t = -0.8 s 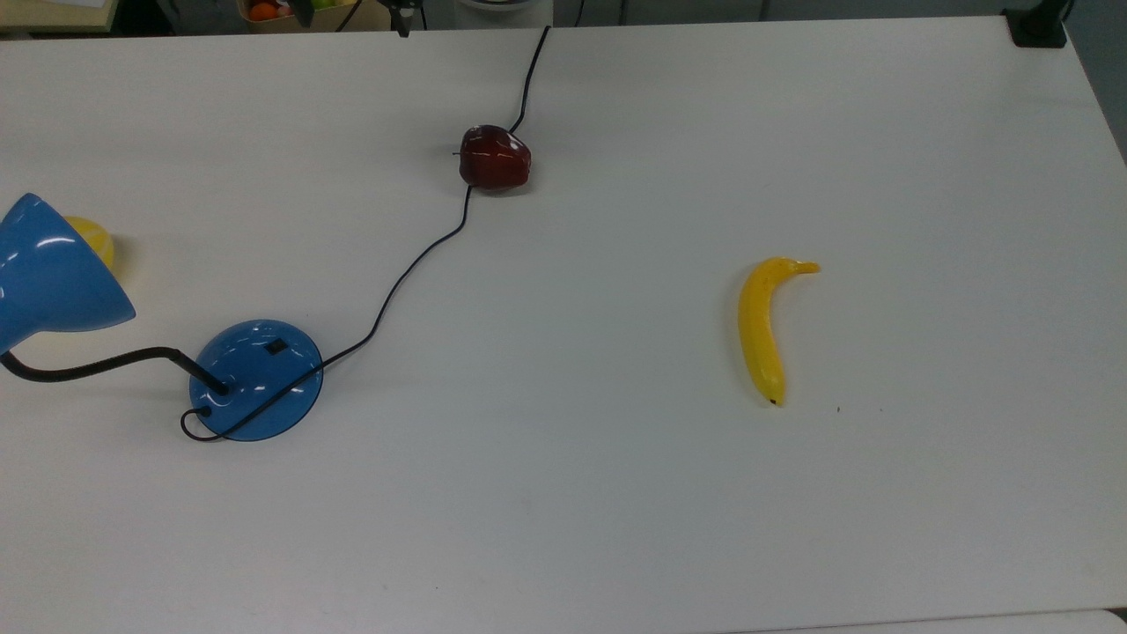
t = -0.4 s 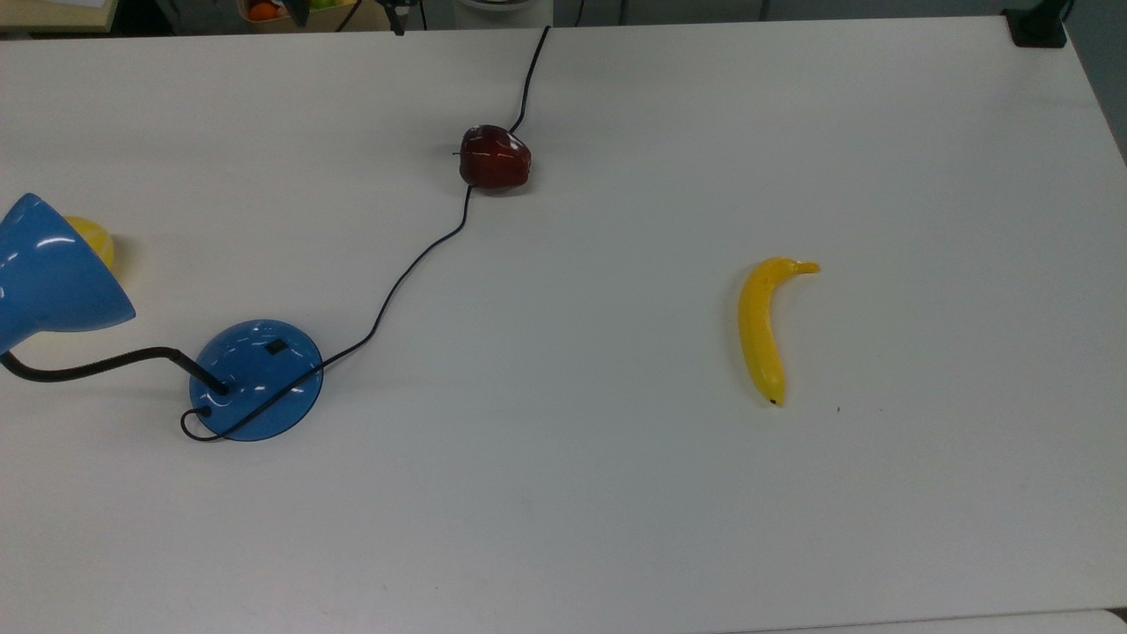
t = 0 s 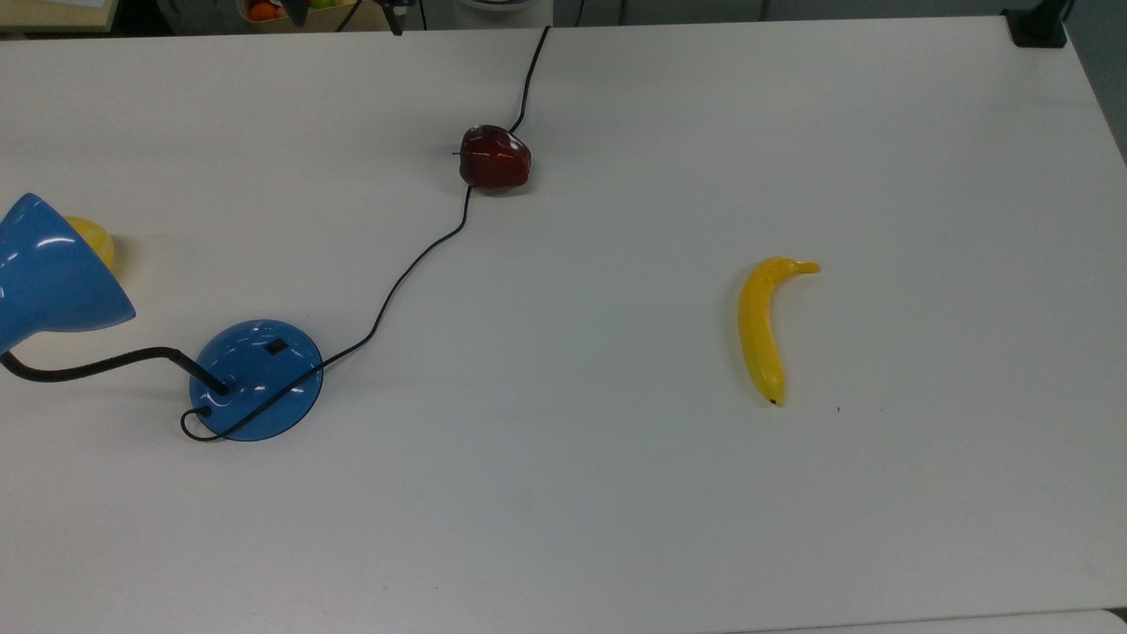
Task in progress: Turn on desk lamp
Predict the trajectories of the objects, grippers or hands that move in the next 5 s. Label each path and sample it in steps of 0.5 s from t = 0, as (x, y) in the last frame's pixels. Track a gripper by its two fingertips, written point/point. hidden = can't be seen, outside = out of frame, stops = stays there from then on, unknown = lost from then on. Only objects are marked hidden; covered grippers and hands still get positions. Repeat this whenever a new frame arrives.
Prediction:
gripper: (305, 20)/(394, 29) (262, 46)/(307, 54) (233, 140)/(233, 140) (196, 226)/(196, 226) (217, 266)/(218, 266) (242, 296)/(243, 296) (262, 319)/(263, 319) (259, 328)/(260, 328) (265, 345)/(266, 346) stops

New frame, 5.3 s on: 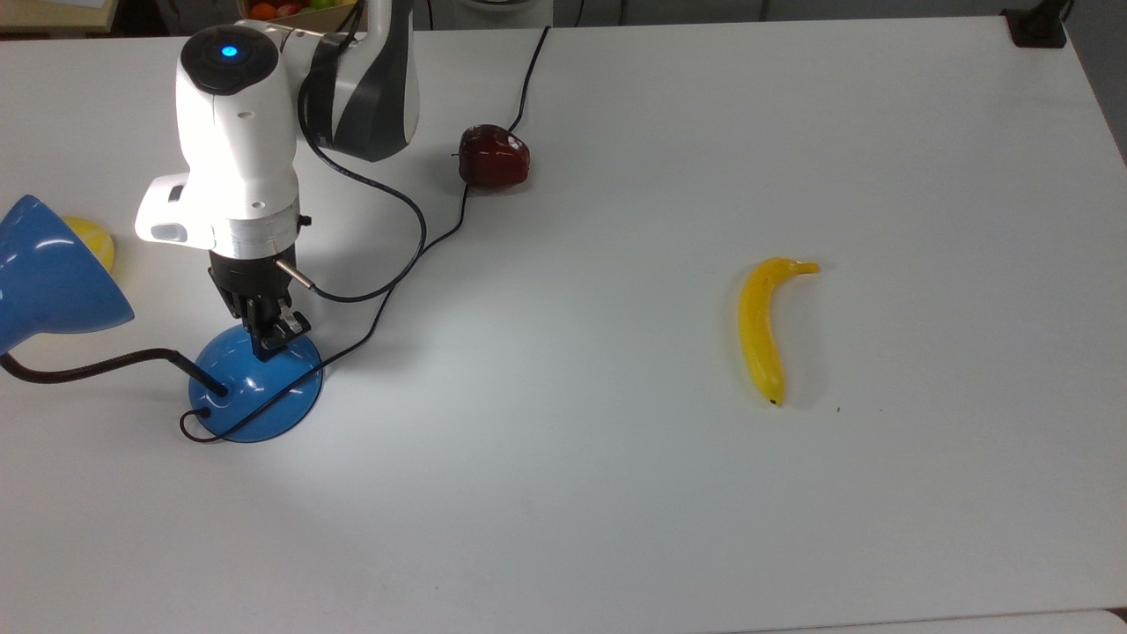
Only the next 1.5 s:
gripper: (266, 353)/(267, 353) (253, 353)/(254, 354) (314, 294)/(315, 294) (399, 157)/(399, 158)

